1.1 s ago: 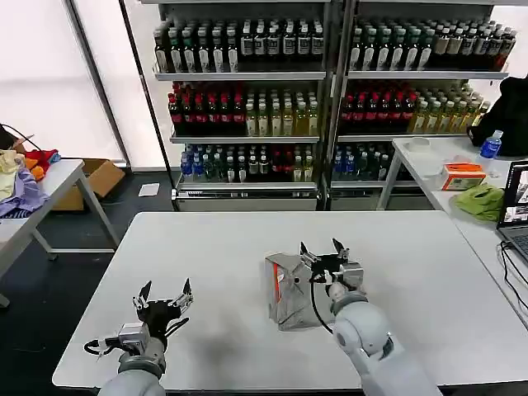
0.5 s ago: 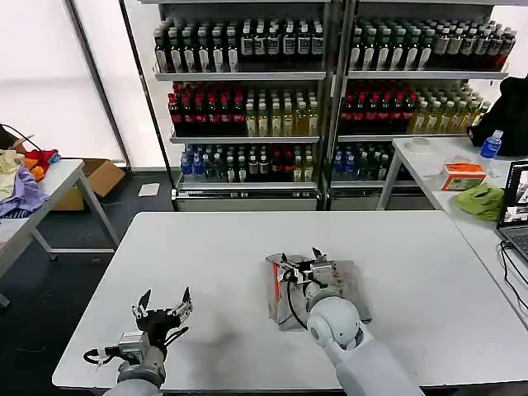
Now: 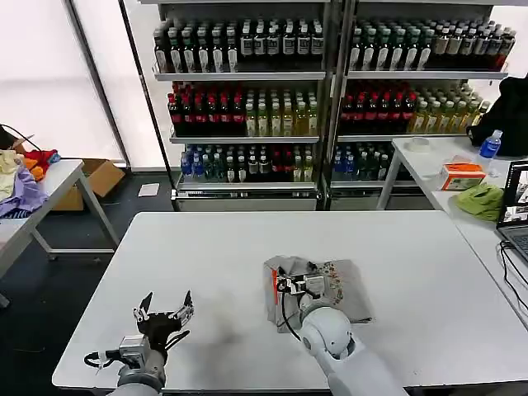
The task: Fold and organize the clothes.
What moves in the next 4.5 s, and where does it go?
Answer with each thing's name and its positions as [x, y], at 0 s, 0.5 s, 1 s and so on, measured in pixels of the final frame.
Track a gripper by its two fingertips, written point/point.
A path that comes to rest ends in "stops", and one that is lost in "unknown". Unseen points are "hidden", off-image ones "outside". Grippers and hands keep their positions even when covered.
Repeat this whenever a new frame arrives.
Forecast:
robot's left gripper: [158, 292]/[190, 290] [162, 292]/[194, 290] [163, 295]/[195, 293] [162, 295]/[194, 293] [159, 296]/[191, 293] [157, 280]/[190, 277] [150, 271]/[184, 266] [148, 269]/[182, 264] [153, 271]/[187, 267] [158, 272]/[193, 271]
robot's right gripper: [280, 266]/[305, 261] [288, 255]/[315, 250] [292, 265]/[319, 260] [294, 273]/[320, 268] [294, 273]/[320, 269] [334, 247]/[365, 245] [392, 254]/[425, 256] [398, 264]/[432, 266] [393, 272]/[428, 274] [388, 274]/[423, 275]

